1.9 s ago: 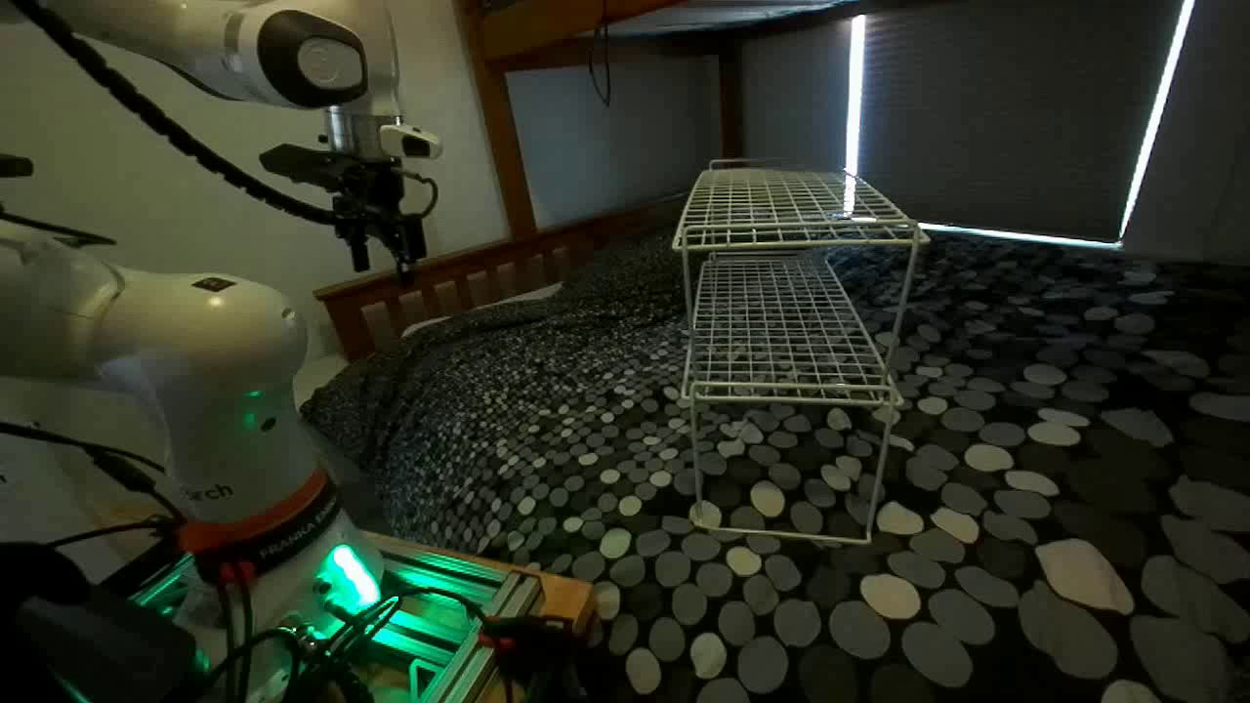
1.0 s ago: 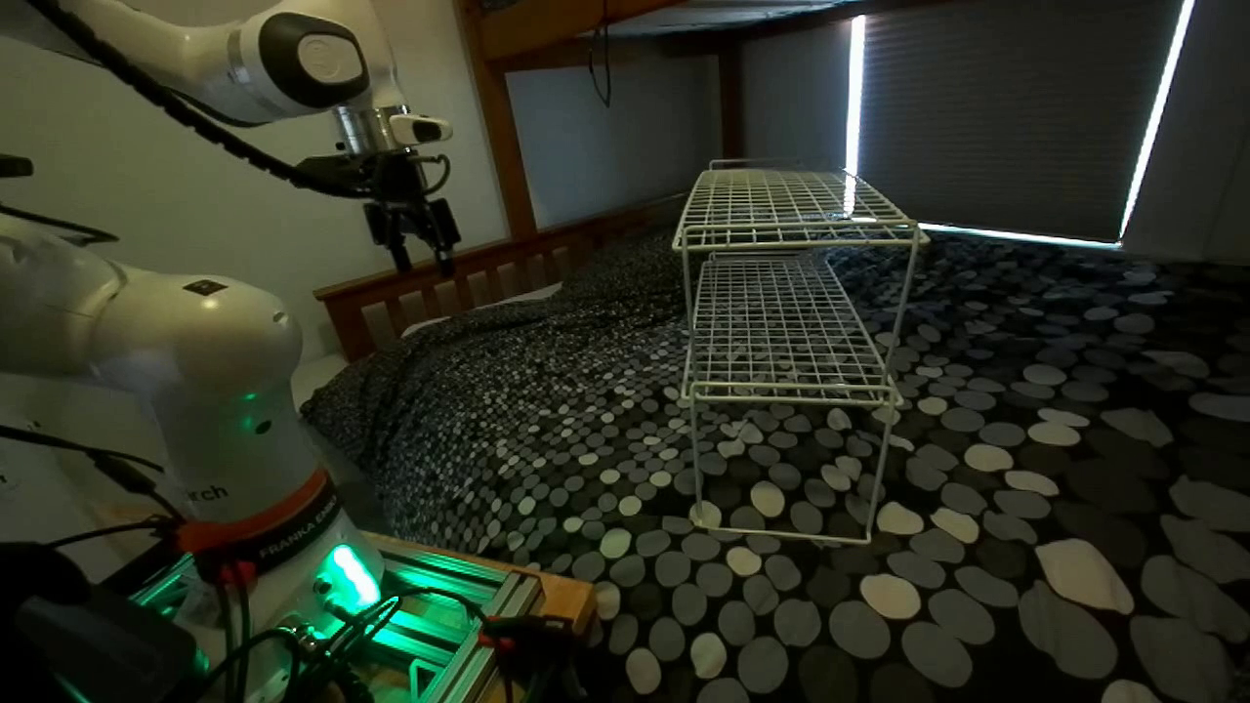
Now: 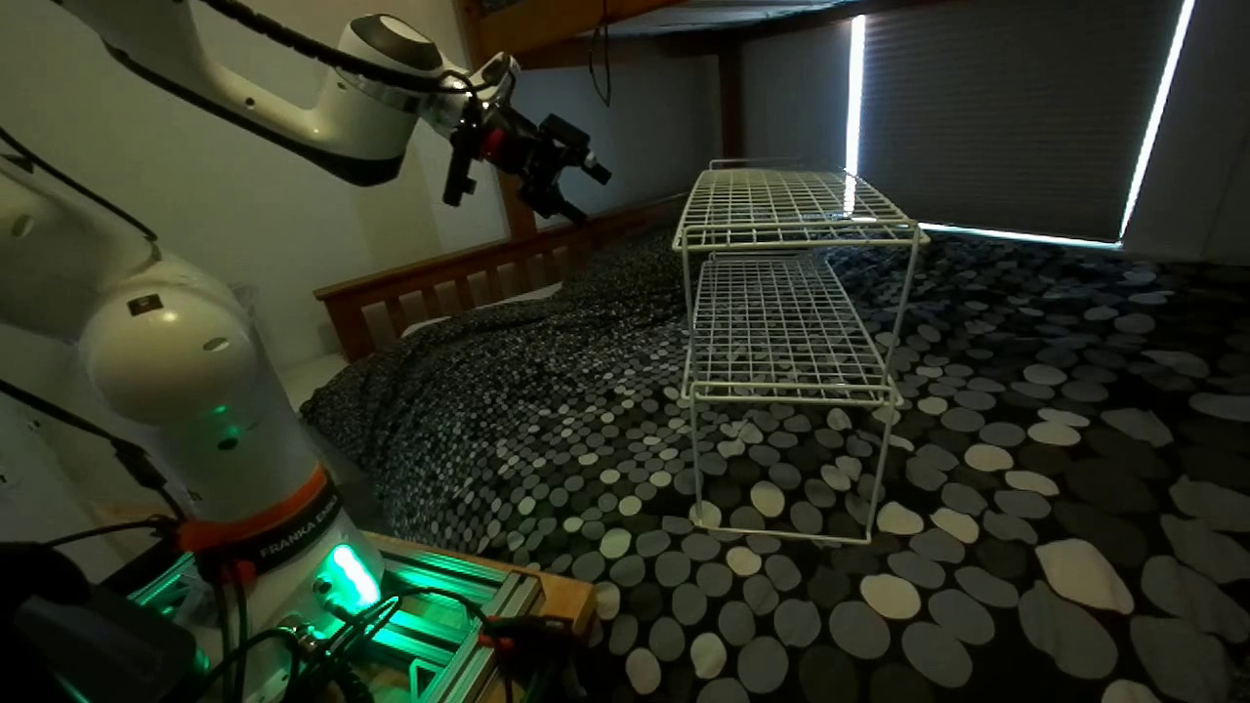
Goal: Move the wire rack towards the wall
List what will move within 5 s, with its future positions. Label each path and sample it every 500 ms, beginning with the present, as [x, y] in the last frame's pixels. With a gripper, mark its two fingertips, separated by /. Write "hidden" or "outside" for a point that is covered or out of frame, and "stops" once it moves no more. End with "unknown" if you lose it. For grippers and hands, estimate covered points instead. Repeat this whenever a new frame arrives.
white two-tier wire rack: [789, 320] [789, 320] [789, 320] [789, 320] [789, 320] [789, 320] [789, 320] [792, 319] [812, 303] [832, 275] [841, 242]
gripper: [607, 181]/[585, 220] [649, 134]/[650, 193] [667, 163]/[674, 227] [669, 161]/[676, 224] [691, 173]/[692, 235] [712, 158]/[716, 218] [728, 187]/[728, 215] [733, 189]/[733, 193] [742, 173]/[743, 177] [745, 152]/[746, 157] [759, 120]/[760, 124]

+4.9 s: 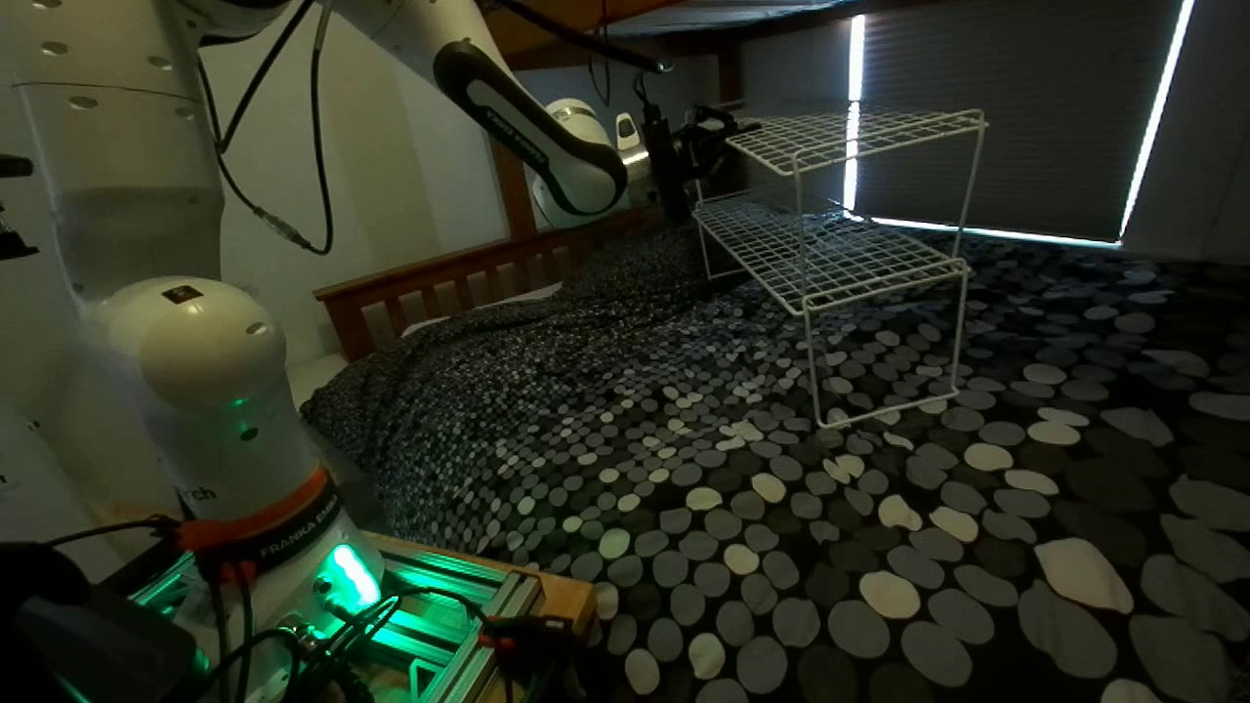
white two-tier wire rack: [840, 246] [851, 217] [857, 205] [852, 220] [848, 227] [866, 234] [895, 243] [892, 249] stops
gripper: [757, 124]/[758, 129] [763, 93]/[764, 97] [784, 83]/[784, 87] [781, 123]/[781, 127] [774, 122]/[775, 126] [788, 116]/[789, 119] [853, 142]/[853, 145] [858, 125]/[858, 149] [848, 105]/[846, 155] [845, 128]/[842, 178] [827, 155]/[815, 204]

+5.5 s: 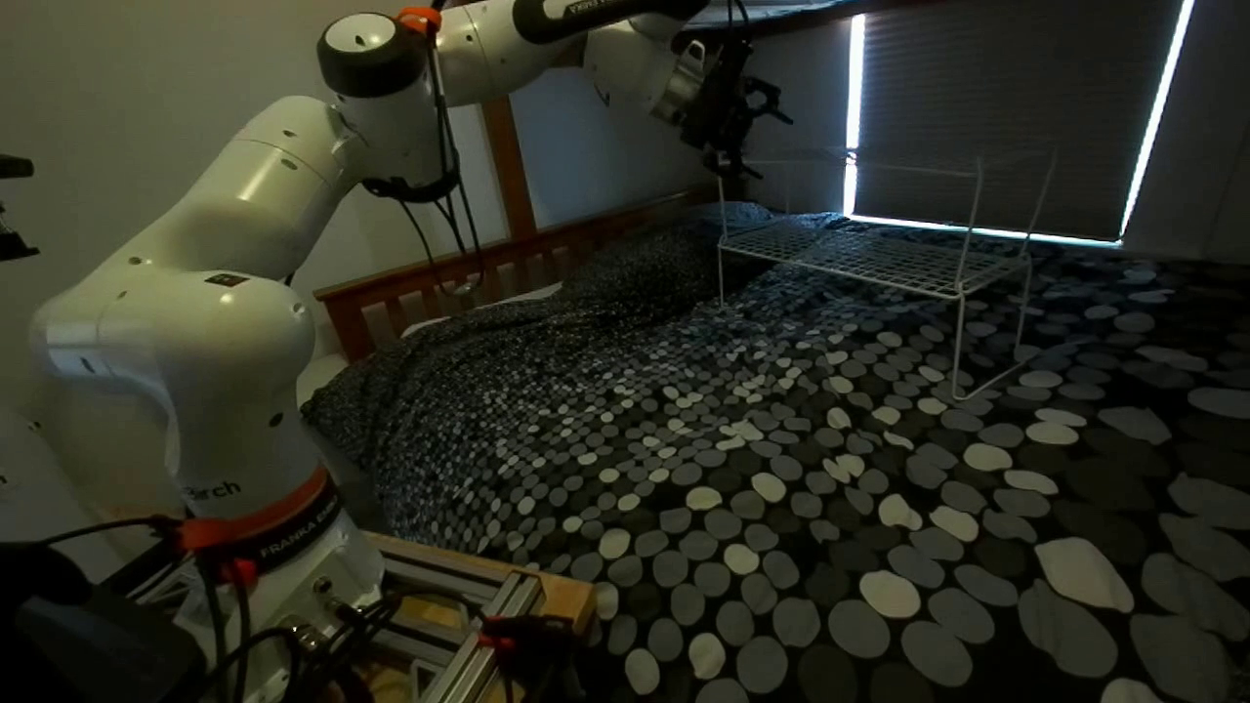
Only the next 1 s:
gripper: [791, 125]/[763, 176] [735, 167]/[698, 204] [700, 149]/[667, 186]

